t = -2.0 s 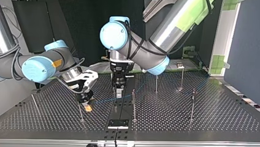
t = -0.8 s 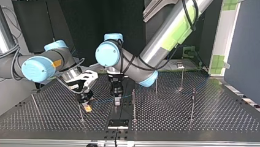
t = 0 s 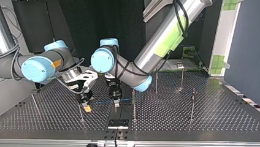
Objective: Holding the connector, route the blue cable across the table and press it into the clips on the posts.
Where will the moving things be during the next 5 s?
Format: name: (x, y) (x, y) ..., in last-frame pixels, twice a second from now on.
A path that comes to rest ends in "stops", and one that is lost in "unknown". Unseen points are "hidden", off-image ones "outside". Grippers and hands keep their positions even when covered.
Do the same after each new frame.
blue cable: (151, 82) (151, 81) (152, 79) (152, 78) (153, 77) (153, 74) (152, 73) (151, 75) (150, 76) (149, 78) (147, 78)
robot's left gripper: (117, 104) (120, 103) (121, 98) (122, 95) (124, 89) (124, 84) (125, 73) (125, 66) (124, 62) (123, 70) (120, 75)
robot's right gripper: (91, 105) (91, 105) (94, 99) (95, 93) (96, 83) (97, 75) (95, 70) (95, 68) (95, 70) (94, 72) (91, 72)

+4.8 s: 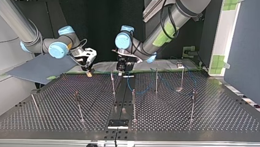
blue cable: (148, 78) (147, 78) (147, 78) (146, 78) (145, 78) (144, 79) (144, 79) (143, 80) (142, 79) stops
robot's left gripper: (120, 75) (121, 73) (117, 72) (117, 67) (118, 70) (123, 79) (124, 84) (124, 85) (123, 82) (114, 73) (107, 64)
robot's right gripper: (92, 72) (90, 72) (91, 73) (87, 74) (86, 74) (86, 74) (82, 78) (81, 79) (81, 78) stops

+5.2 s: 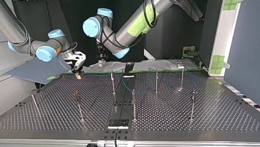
blue cable: (141, 78) (140, 78) (140, 78) (140, 78) (140, 78) (140, 78) (139, 79) (137, 80) (136, 80) (134, 81) (134, 82)
robot's left gripper: (102, 64) (104, 67) (99, 74) (100, 78) (102, 79) (100, 77) (100, 78) (97, 82) (92, 81) (89, 83) (88, 88)
robot's right gripper: (81, 75) (82, 73) (79, 75) (80, 75) (80, 75) (80, 75) (79, 76) (72, 85) (65, 90) (62, 92) (61, 93)

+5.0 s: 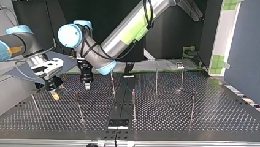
robot's left gripper: (88, 88) (93, 98) (95, 104) (94, 102) (92, 99) (88, 91) (83, 84) (89, 80) (94, 81) (99, 75) (103, 68)
robot's right gripper: (61, 93) (61, 94) (56, 97) (54, 98) (54, 97) (54, 97) (55, 97) (55, 97) stops

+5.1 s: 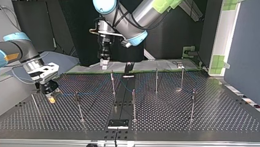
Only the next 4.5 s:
robot's left gripper: (103, 67) (109, 62) (114, 56) (119, 50) (124, 44) (130, 38) (136, 32) (138, 29) stops

